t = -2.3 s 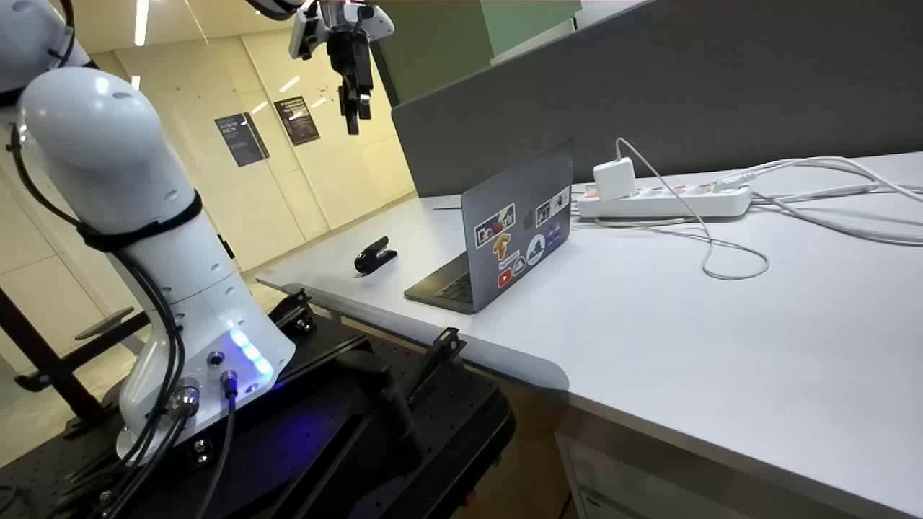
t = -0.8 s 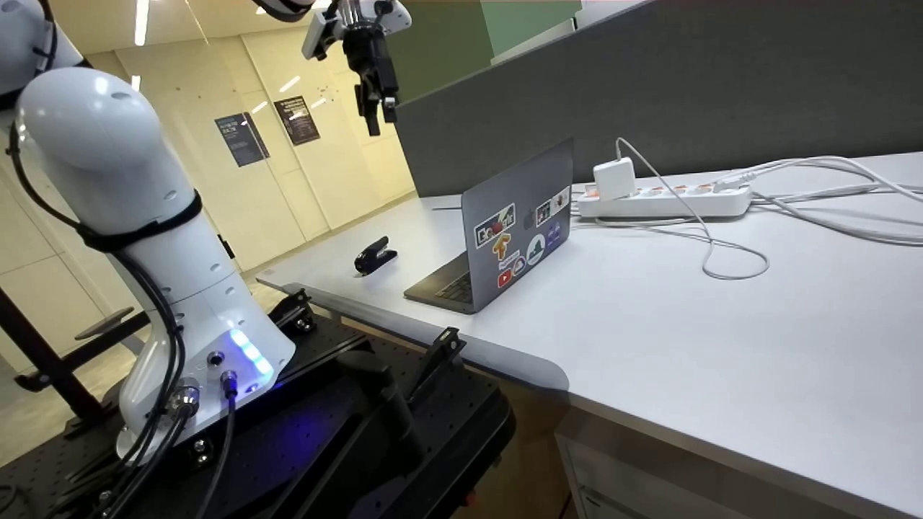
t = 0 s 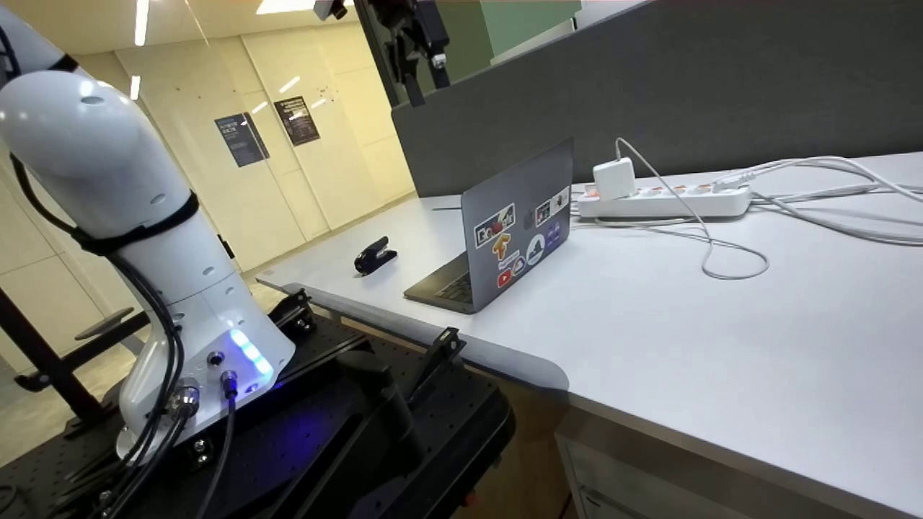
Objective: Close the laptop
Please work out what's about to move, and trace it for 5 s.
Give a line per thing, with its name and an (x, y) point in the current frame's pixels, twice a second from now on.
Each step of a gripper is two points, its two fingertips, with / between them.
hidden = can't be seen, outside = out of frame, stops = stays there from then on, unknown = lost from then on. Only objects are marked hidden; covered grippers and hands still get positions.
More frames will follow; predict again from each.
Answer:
gray laptop with stickers: (503, 238) (503, 238) (503, 238) (503, 238) (503, 238) (502, 238) (502, 238) (498, 236) (494, 234) (488, 235) (482, 243)
gripper: (445, 88)/(421, 105) (467, 91)/(438, 111) (524, 89)/(485, 112) (529, 130)/(483, 136) (534, 149)/(487, 150) (544, 157)/(497, 162) (538, 161)/(492, 170) (524, 168)/(481, 176) (506, 169)/(465, 180) (494, 171)/(455, 184) (476, 182)/(438, 196)

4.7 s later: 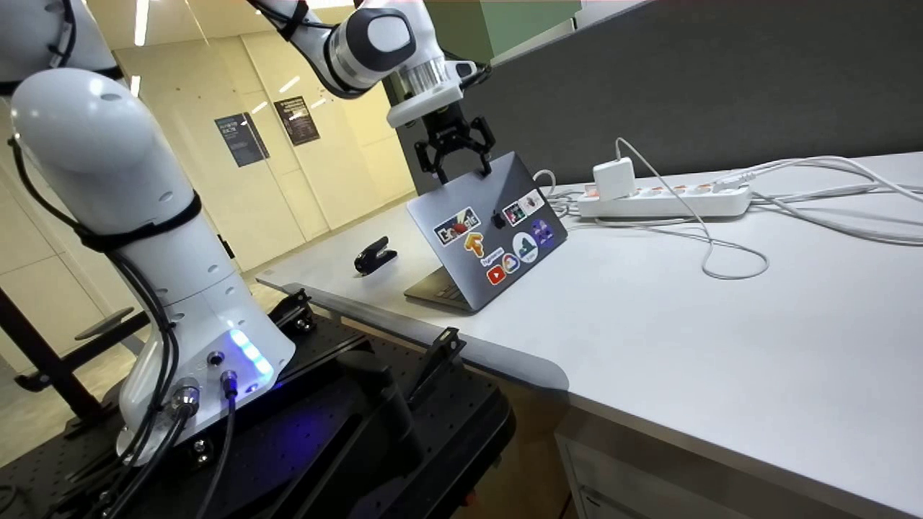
gray laptop with stickers: (486, 236) (481, 246) (480, 254) (480, 257) (480, 259) (480, 262) (480, 264) (480, 265) stops
gripper: (488, 172)/(450, 186) (470, 189)/(433, 203) (457, 208)/(421, 220) (460, 219)/(423, 231) (469, 231)/(432, 243) (466, 232)/(429, 243) (448, 237)/(413, 247) (447, 244)/(411, 254) (449, 238)/(414, 250) (467, 217)/(434, 234) (474, 221)/(440, 240)

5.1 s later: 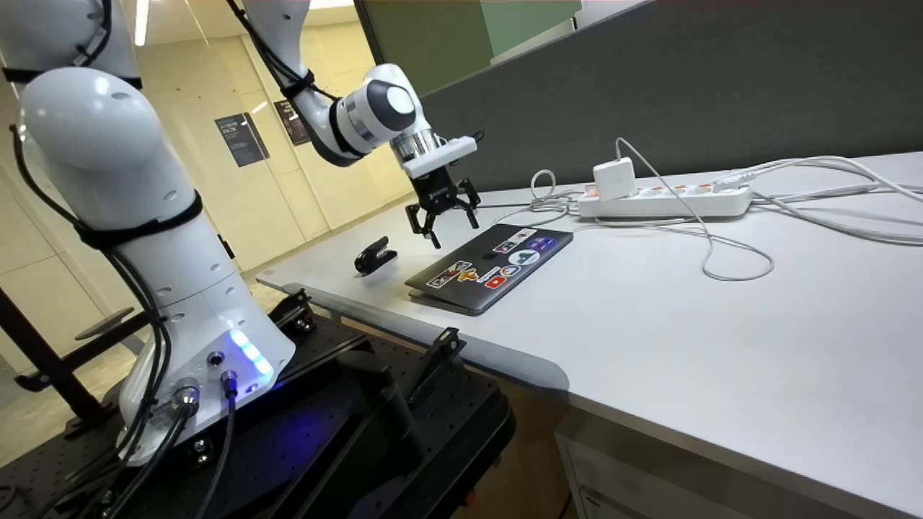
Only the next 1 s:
gripper: (474, 226)/(441, 245) (477, 244)/(444, 263) (477, 256)/(445, 274)

